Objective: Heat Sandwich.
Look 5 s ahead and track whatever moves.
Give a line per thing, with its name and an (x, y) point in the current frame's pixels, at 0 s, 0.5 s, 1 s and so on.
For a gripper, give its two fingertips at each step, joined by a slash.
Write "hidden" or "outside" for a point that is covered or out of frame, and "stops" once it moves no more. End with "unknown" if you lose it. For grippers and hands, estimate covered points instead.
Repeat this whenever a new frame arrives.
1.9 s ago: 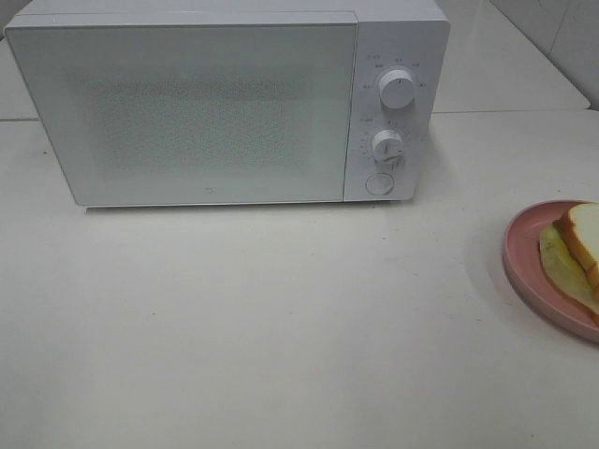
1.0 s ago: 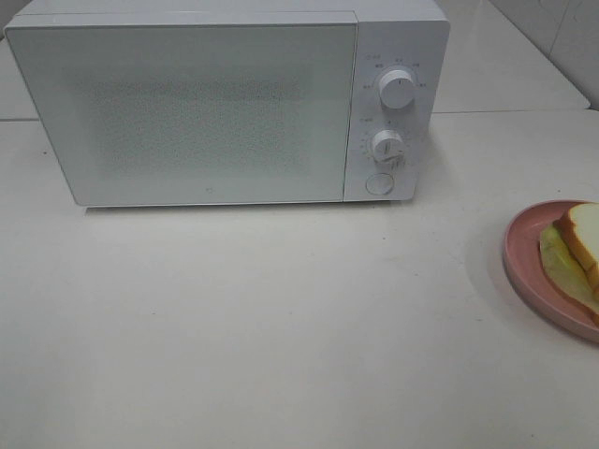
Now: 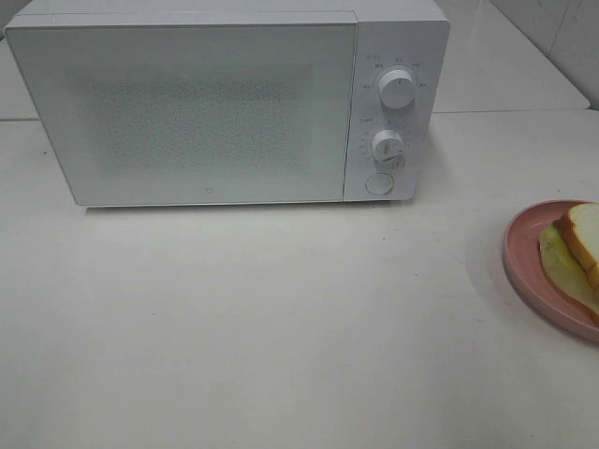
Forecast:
black robot gripper: outside (592, 163)/(595, 151) (546, 156)/(549, 145) (457, 166)/(461, 156) (435, 179)/(440, 169) (414, 191)/(420, 182) (401, 197)/(408, 192) (420, 185)/(426, 191) (423, 202)/(425, 209) (424, 206)/(424, 214) (411, 197)/(411, 205)

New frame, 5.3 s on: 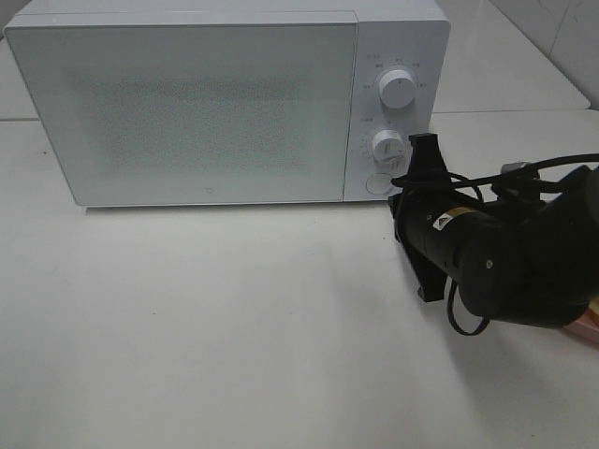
white microwave door: (195, 114) (195, 114) (195, 114) (195, 114) (178, 142) (161, 172) (131, 193) (97, 211) (84, 219) stops
black robot gripper: (393, 197)/(393, 205) (381, 186)/(381, 193) (379, 182)/(379, 189) (378, 181)/(378, 188) (377, 181)/(377, 188) (376, 181)/(376, 187) (376, 176)/(376, 183) (375, 170)/(375, 177) (381, 182)/(382, 190) (393, 211)/(396, 219) (411, 230)/(433, 230)

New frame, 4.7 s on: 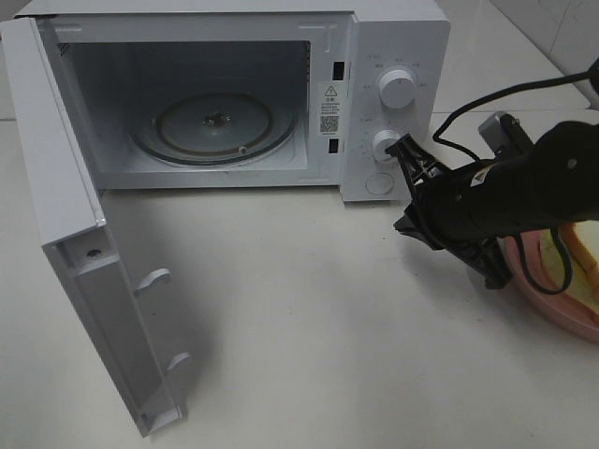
black robot gripper: (397, 222)/(402, 229) (420, 235)/(453, 230) (443, 249)/(505, 232) (466, 263)/(557, 233) (474, 279)/(562, 253) (478, 294)/(559, 271) (473, 308)/(547, 284) (498, 304)/(545, 286) (530, 296)/(545, 285) (555, 292)/(563, 283) (578, 292)/(587, 283)

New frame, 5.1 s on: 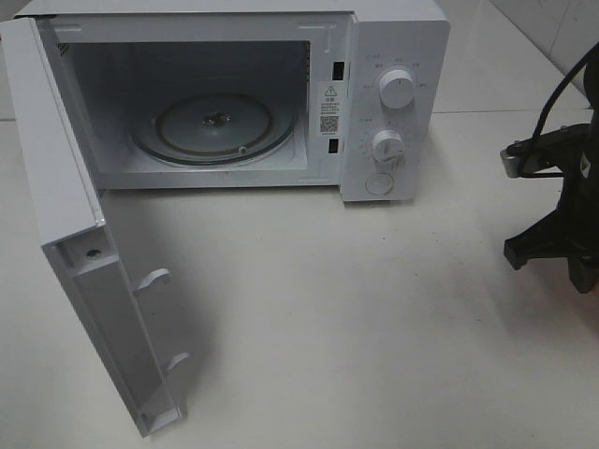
pink plate with sandwich: (597, 262) (597, 246) (583, 247) (553, 248) (486, 232) (422, 224) (385, 235) (359, 217) (323, 221) (270, 218) (250, 194)
black robot gripper: (583, 292)/(592, 283) (553, 286)/(562, 276) (536, 293)/(542, 282) (519, 299)/(523, 287) (493, 286)/(496, 274) (464, 275)/(466, 263) (443, 282)/(447, 270) (425, 261)/(429, 249) (386, 264)/(390, 252) (328, 254)/(331, 243) (301, 223)/(304, 212)

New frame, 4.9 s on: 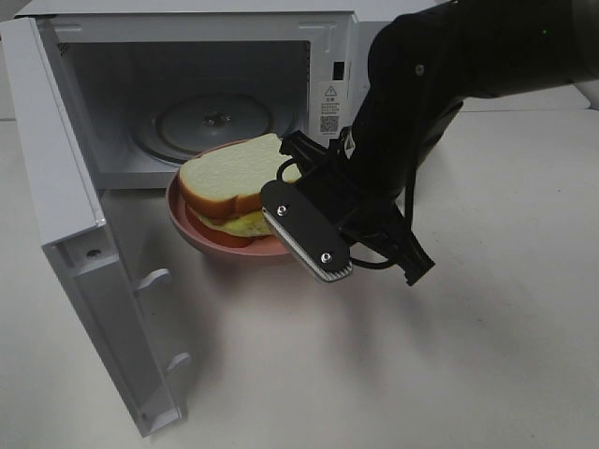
pink plate with sandwich: (253, 196) (231, 179) (210, 162) (192, 139) (198, 126) (204, 118) (208, 124) stops
black robot gripper: (304, 225)/(307, 215) (282, 205)/(284, 195) (260, 185)/(262, 175) (239, 161)/(241, 152) (234, 148)/(236, 140) (230, 146)/(232, 137) (226, 156)/(228, 142) (225, 162)/(227, 119) (236, 176)/(238, 127) (272, 209)/(275, 157) (319, 242)/(324, 184)

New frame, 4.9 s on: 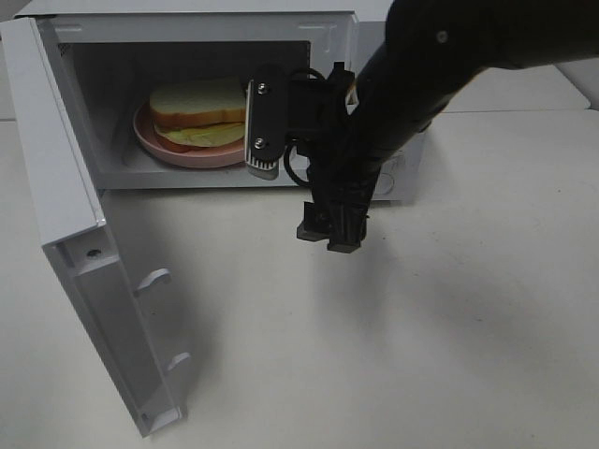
black robot gripper: (304, 234)/(309, 180) (358, 263)/(367, 197) (427, 318)/(449, 228) (500, 351)/(541, 264) outside outside outside outside outside outside outside

